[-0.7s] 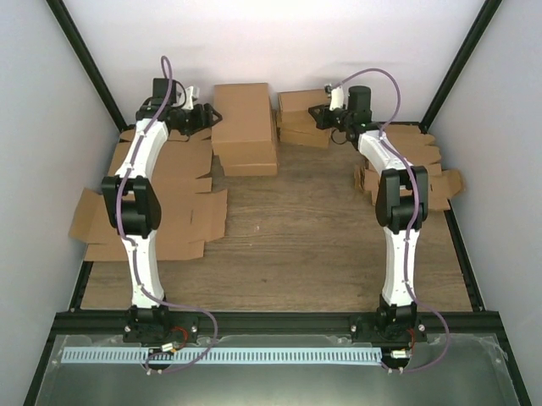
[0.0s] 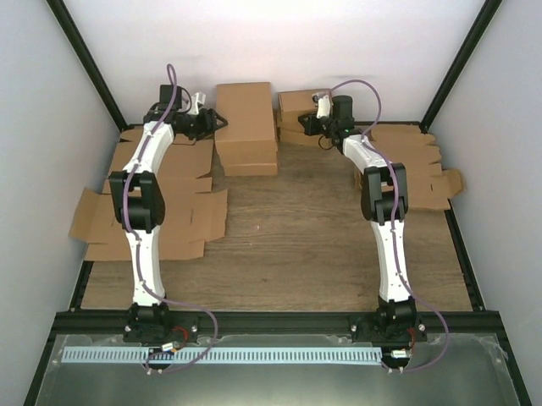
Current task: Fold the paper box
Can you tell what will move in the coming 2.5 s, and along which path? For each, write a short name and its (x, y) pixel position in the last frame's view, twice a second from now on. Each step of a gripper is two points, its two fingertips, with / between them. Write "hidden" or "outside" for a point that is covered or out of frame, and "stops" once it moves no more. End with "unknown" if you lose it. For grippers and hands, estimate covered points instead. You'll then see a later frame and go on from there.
robot's left gripper: (214, 128)/(224, 122) (216, 128)/(228, 121) (193, 114)/(216, 106) (181, 174)/(205, 168) (181, 223)/(202, 218) (176, 228)/(197, 223)
robot's right gripper: (298, 119)/(299, 119) (293, 114)/(295, 114) (299, 110)/(306, 108) (321, 175)/(347, 172) (330, 225)/(354, 220) (330, 229)/(353, 224)

